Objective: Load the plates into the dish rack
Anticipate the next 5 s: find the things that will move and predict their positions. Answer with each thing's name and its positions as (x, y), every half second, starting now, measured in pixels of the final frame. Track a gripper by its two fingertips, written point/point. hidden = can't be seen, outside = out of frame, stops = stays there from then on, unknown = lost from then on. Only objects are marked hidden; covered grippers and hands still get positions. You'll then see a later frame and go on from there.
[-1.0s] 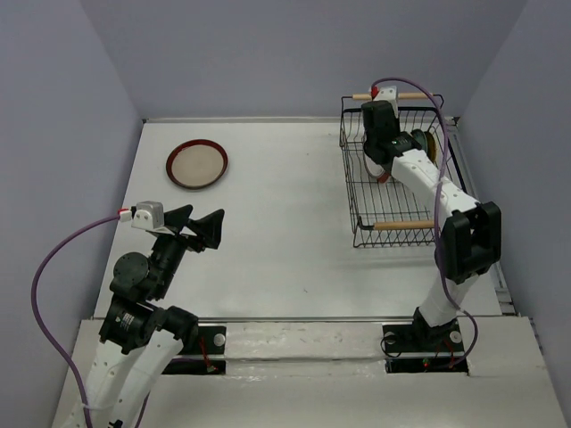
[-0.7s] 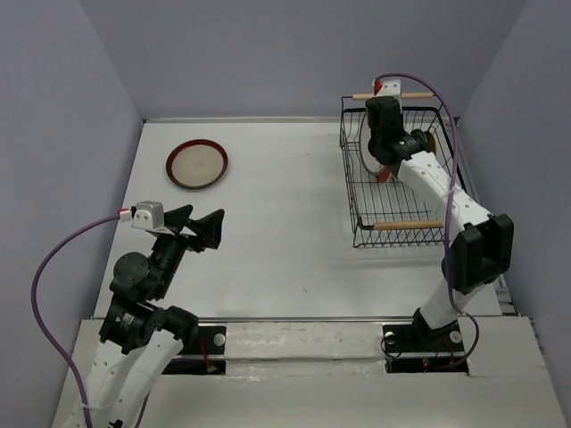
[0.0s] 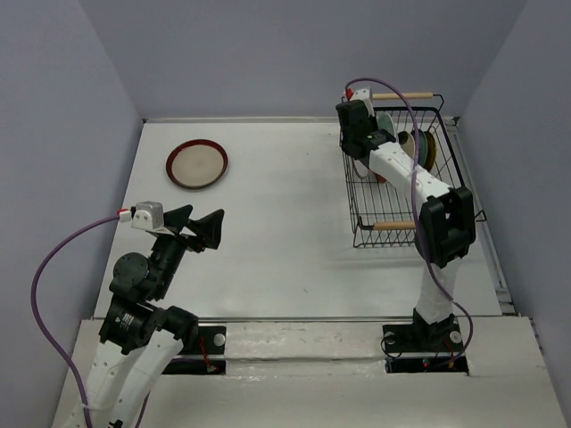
white patterned plate: (361, 147) (365, 143) (369, 142) (373, 145) (376, 149) stops
red-rimmed beige plate: (197, 164) (197, 164) (197, 164) (197, 164) (197, 164) (197, 164) (197, 164) (200, 161) (206, 168) (214, 181) (220, 181)
robot's left gripper: (192, 205)/(222, 209) (192, 205)/(222, 209) (192, 205)/(222, 209) (192, 205)/(222, 209) (202, 204)/(231, 206) (205, 207)/(231, 198) (181, 196)/(196, 177) (174, 180)/(185, 160) (185, 169)/(185, 169) (191, 199)/(191, 199) (196, 200)/(196, 200)
robot's right gripper: (378, 137)/(378, 137) (383, 131)/(383, 131) (390, 130)/(390, 130) (388, 134)/(388, 134) (376, 135)/(396, 132) (361, 124)/(390, 122) (303, 199)/(325, 192) (293, 220)/(311, 210) (294, 217)/(312, 208) (254, 181)/(275, 177) (241, 192)/(263, 193)

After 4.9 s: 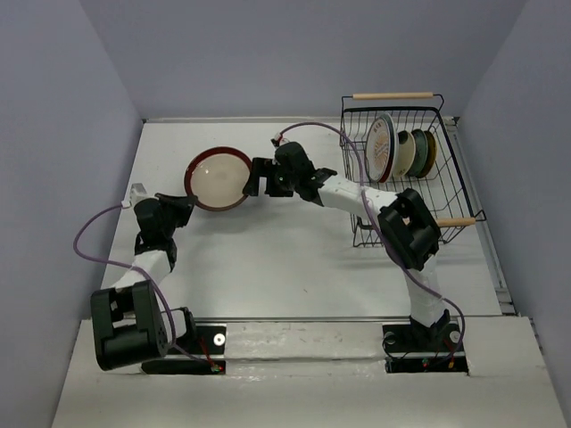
red-rimmed beige plate: (219, 179) (227, 188) (271, 170) (372, 125) (365, 136) (367, 143) (359, 146) (359, 146) (357, 147) stops
robot's left gripper: (193, 195)/(193, 195) (202, 204)/(202, 204) (218, 212)/(233, 206) (232, 214)/(256, 223) stops
robot's right gripper: (243, 192)/(265, 192) (240, 191)/(242, 192) (274, 161)/(278, 161) (386, 117)/(391, 117) (369, 129)/(374, 128) (374, 132)/(379, 132) (366, 139)/(370, 138) (366, 139)/(370, 139) (364, 141)/(368, 141) (354, 144)/(374, 143) (353, 129)/(376, 129)

